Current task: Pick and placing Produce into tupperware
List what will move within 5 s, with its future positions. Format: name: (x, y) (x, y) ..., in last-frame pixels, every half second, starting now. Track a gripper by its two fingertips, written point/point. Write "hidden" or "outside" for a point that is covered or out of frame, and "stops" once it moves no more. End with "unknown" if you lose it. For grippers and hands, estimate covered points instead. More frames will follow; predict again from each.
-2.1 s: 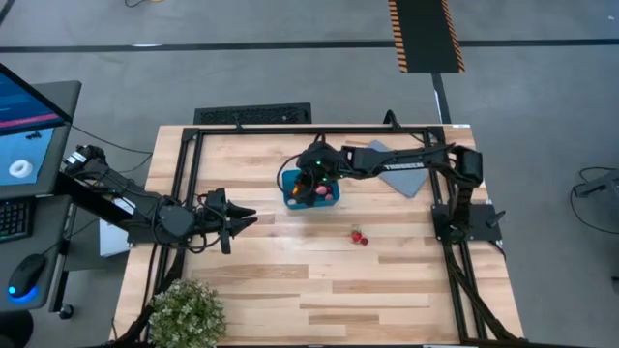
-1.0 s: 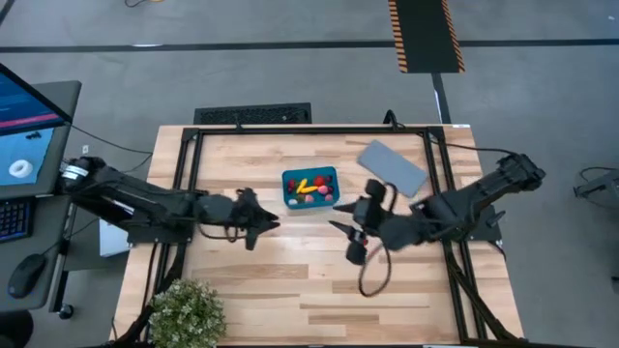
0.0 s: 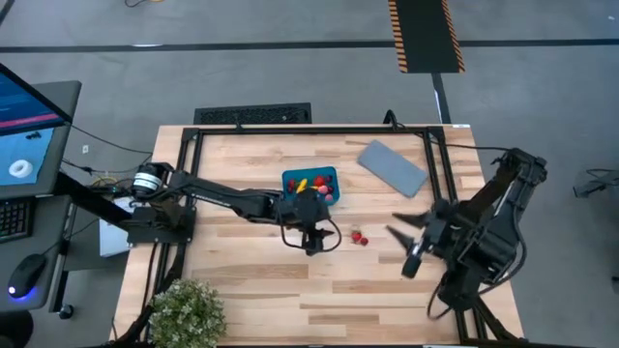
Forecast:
red strawberry: (356, 235) (356, 235) (356, 235) (356, 235) (356, 235) (356, 235) (357, 235) (355, 231) (333, 215) (311, 193) hidden
robot's left gripper: (331, 218)/(333, 232) (340, 216)/(343, 229) (354, 225)/(358, 236) (355, 224)/(359, 236) (354, 228)/(359, 240) (355, 227)/(359, 237) (357, 231)/(359, 239) (357, 226)/(359, 234) (348, 210)/(350, 220) (297, 185)/(300, 195) (268, 189)/(268, 198)
robot's right gripper: (384, 229)/(391, 216) (403, 209)/(408, 200) (401, 213)/(406, 205) (401, 216)/(406, 208) stops

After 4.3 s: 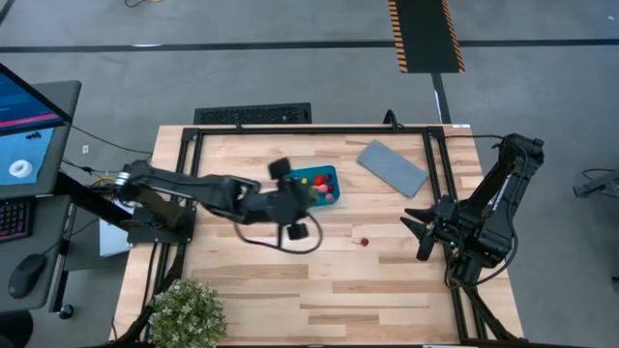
red strawberry: (311, 193) hidden hidden hidden hidden (292, 187) (299, 195) stops
robot's left gripper: (316, 190)/(319, 200) (278, 189)/(279, 199) (261, 192)/(261, 200) (262, 184)/(264, 193) (285, 181)/(287, 189) (294, 182)/(297, 187) (300, 181)/(303, 188) (303, 181)/(306, 193) (309, 193)/(310, 207) (287, 193)/(288, 208) (265, 200)/(262, 215)
robot's right gripper: (400, 218)/(405, 210) (400, 218)/(405, 210) (400, 218)/(404, 210) (400, 218)/(404, 210) (400, 218)/(404, 211) (400, 218)/(404, 210) (400, 218)/(404, 211) (400, 218)/(404, 211) (388, 224)/(393, 216) (368, 225)/(372, 216) (368, 244)/(371, 233)

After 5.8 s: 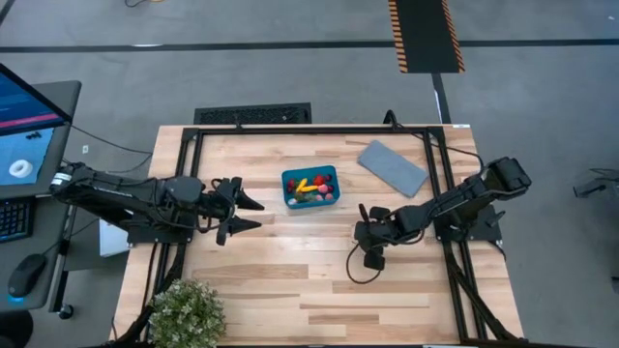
dark red cherry: hidden hidden (341, 223) (330, 213) (331, 218) (339, 209) hidden hidden hidden hidden (308, 197)
robot's left gripper: (265, 209)/(262, 224) (265, 208)/(262, 223) (263, 198)/(264, 213) (260, 194)/(264, 207) (260, 194)/(264, 206) (260, 194)/(264, 207) (260, 194)/(264, 207) (260, 194)/(263, 207) (260, 194)/(263, 207) (259, 193)/(263, 206) (264, 195)/(264, 210)
robot's right gripper: (363, 247)/(364, 238) (363, 245)/(363, 242) (340, 226)/(342, 223) (328, 212)/(329, 212) (328, 221)/(328, 220) (336, 212)/(336, 208) (332, 188)/(334, 184) (310, 188)/(311, 185) (310, 183)/(313, 176) (307, 190)/(313, 176) (304, 191)/(306, 174)

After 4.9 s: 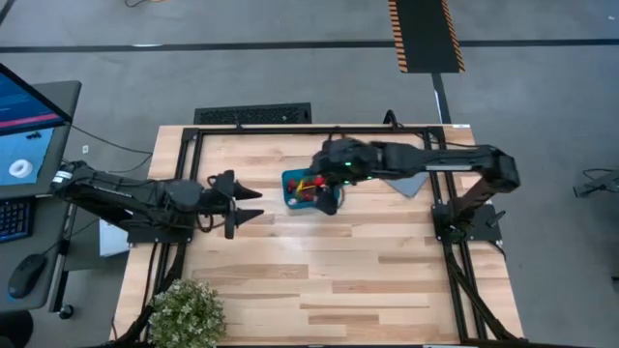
robot's left gripper: (263, 196)/(264, 211) (246, 188)/(243, 206) (227, 189)/(221, 208) (227, 195)/(221, 213) (224, 200)/(217, 217) (236, 211)/(229, 227) (240, 201)/(235, 217) (242, 191)/(240, 206) (243, 191)/(242, 206) (245, 191)/(245, 205) (249, 195)/(249, 210)
robot's right gripper: (301, 191)/(304, 175) (335, 189)/(338, 171) (386, 190)/(387, 172) (408, 188)/(409, 172) (411, 193)/(410, 177) (397, 212)/(395, 196) (389, 214)/(387, 198) (382, 205)/(382, 191) (381, 201)/(383, 186) (379, 203)/(381, 189) (379, 210)/(379, 195)

